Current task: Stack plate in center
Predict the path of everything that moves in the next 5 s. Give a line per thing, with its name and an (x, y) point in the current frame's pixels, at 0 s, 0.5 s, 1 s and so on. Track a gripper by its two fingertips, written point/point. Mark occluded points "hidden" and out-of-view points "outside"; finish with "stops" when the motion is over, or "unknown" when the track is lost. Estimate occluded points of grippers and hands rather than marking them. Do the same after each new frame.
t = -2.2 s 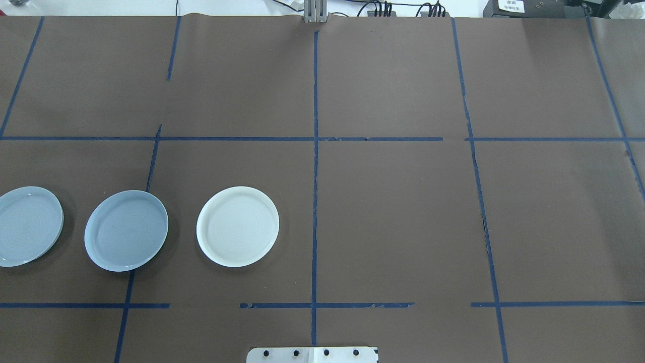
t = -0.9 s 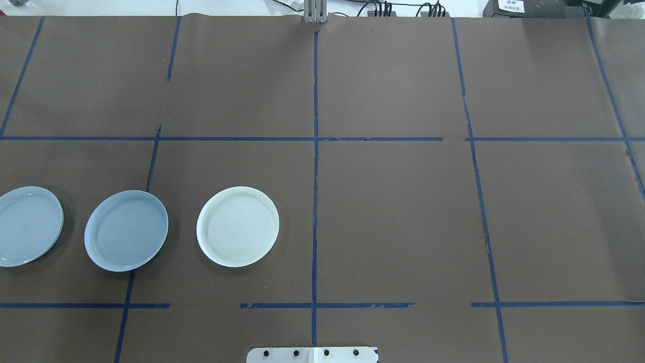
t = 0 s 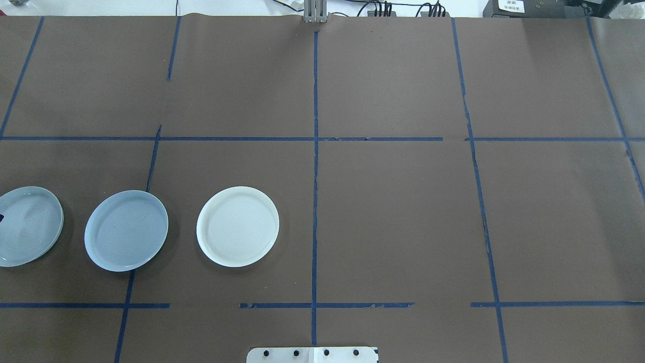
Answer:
light blue plate: (23, 226) (23, 226) (24, 228) (26, 227) (39, 219) (65, 208) (102, 217) (118, 219) (122, 224) (125, 229) (125, 229)
black robot gripper: (3, 217)/(0, 230) (4, 225)/(0, 232) outside outside outside (31, 211)/(27, 214) (66, 222)/(62, 225) (83, 224)/(79, 227) (91, 222)/(76, 227) (104, 215)/(71, 224) (158, 204)/(123, 220)

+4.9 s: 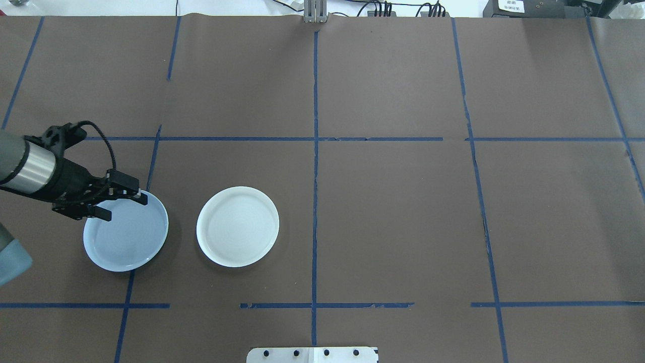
white plate: (238, 226) (238, 226) (238, 226) (243, 225) (245, 226) (223, 220) (162, 216) (126, 215) (115, 216) stops
black robot gripper: (146, 200)/(111, 216) (196, 218)/(160, 234) (218, 226)/(186, 241) (212, 237)/(201, 243) (208, 239)/(203, 242) (182, 232)/(178, 235) (118, 221)/(114, 224) (82, 217)/(78, 220) (73, 216)/(69, 219) stops

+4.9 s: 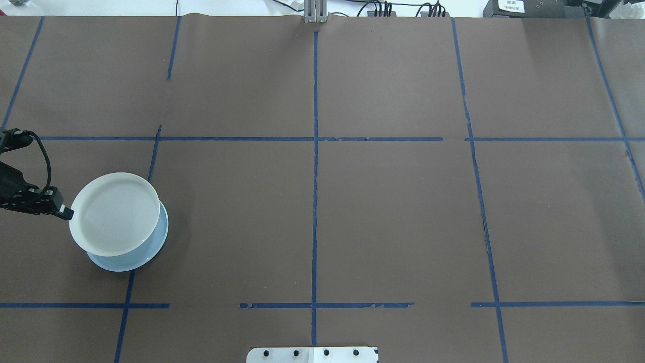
white plate: (115, 214) (117, 214) (125, 230) stops
black robot gripper: (74, 214)/(70, 217) (75, 214)/(71, 217) (81, 213)/(64, 218) (79, 210)/(47, 216) (46, 201)/(11, 207) outside outside outside outside outside outside

